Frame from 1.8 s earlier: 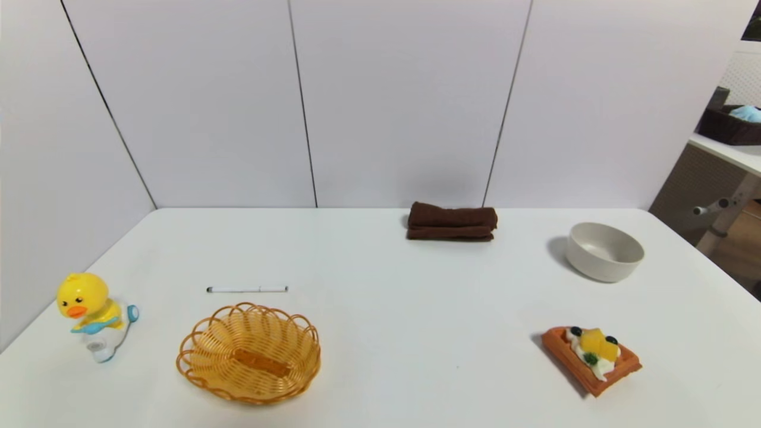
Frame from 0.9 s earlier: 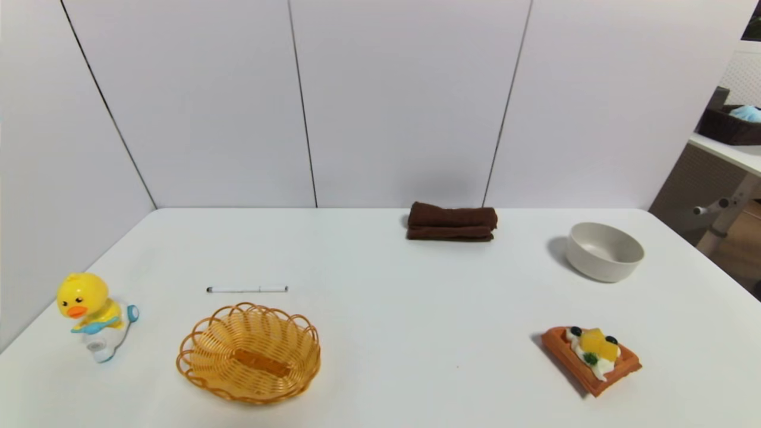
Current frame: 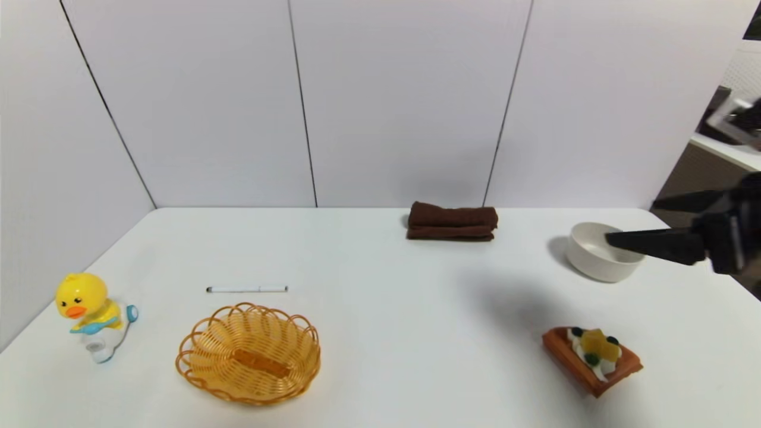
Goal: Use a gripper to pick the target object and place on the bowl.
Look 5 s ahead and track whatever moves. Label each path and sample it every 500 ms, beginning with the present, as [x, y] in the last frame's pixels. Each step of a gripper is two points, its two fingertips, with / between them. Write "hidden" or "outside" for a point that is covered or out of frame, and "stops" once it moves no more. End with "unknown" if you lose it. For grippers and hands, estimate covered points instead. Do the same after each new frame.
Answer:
folded brown towel: [452, 222] [452, 222] [452, 222] [452, 222] [452, 222] [452, 222] [452, 222] [452, 221] [452, 224] [452, 226] [496, 215]
robot's right gripper: [617, 235]/[663, 202] [507, 219]/[518, 184] [467, 211]/[474, 180] [462, 235]/[466, 202] [463, 233]/[468, 201] [467, 234]/[474, 200] [465, 239]/[472, 205] [463, 243]/[471, 210] [465, 235]/[470, 215] [469, 223]/[469, 221] [482, 212]/[482, 210]

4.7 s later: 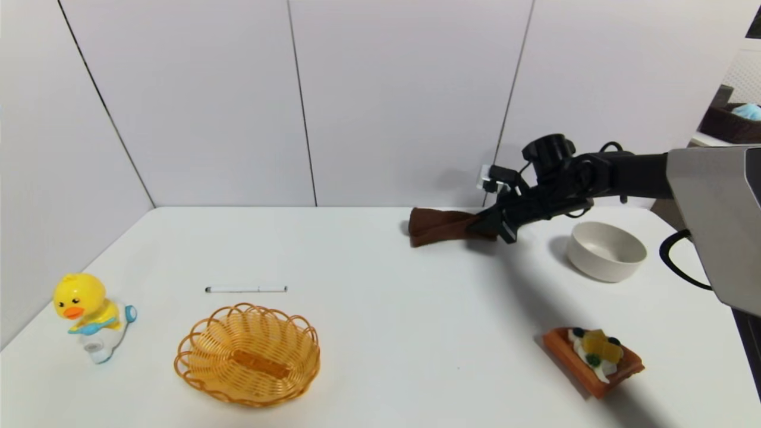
folded brown towel: [452, 227] [519, 208] [586, 190] [647, 174] [637, 193] [620, 208] [602, 222] [604, 222] [609, 224] stops
robot's right gripper: [471, 224]/[471, 221] [501, 197]/[501, 195] [609, 150]/[610, 147] [681, 176]/[683, 174] [673, 194]/[674, 191] [632, 215]/[632, 213] [627, 225]/[627, 222] [631, 226]/[632, 224] [638, 227]/[639, 223] [639, 232]/[646, 212] [659, 226]/[671, 198]

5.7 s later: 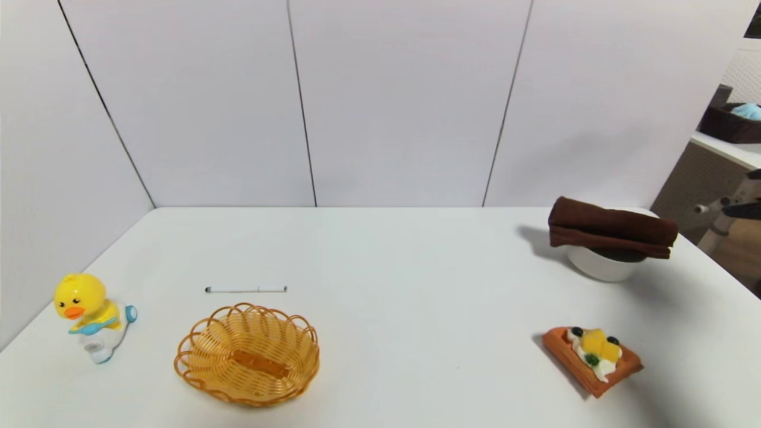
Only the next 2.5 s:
robot's right gripper: [735, 209]/[756, 175] outside outside outside [737, 427]/outside outside

